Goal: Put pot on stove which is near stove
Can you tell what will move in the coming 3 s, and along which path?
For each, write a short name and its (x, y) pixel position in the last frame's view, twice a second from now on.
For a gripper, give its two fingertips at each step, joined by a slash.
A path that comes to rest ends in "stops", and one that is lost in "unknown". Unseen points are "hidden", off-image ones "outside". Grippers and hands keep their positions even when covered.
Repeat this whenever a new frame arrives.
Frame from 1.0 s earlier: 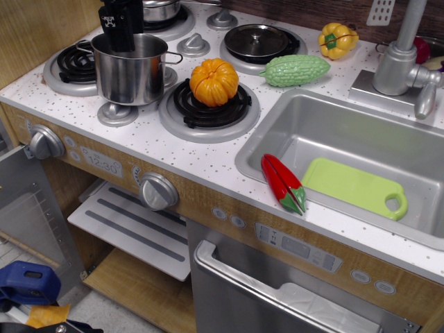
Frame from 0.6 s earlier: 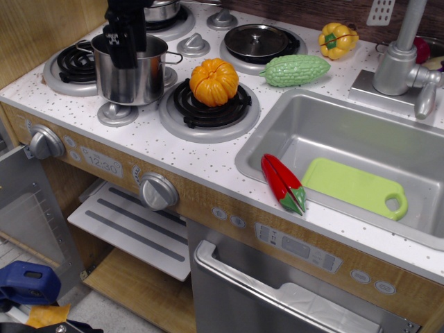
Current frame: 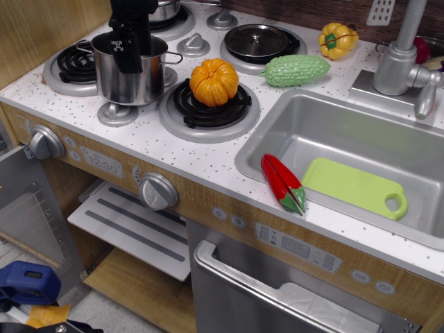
steel two-handled pot: (130, 69) (130, 69) (133, 68) (128, 53) (123, 37) (107, 28) (97, 25)
black robot gripper: (131, 72)/(142, 55) (135, 86)/(141, 73) (132, 87)/(135, 80) (122, 73)/(127, 67) (113, 58)/(117, 53) (94, 46)/(99, 41) (83, 45)/(87, 40)

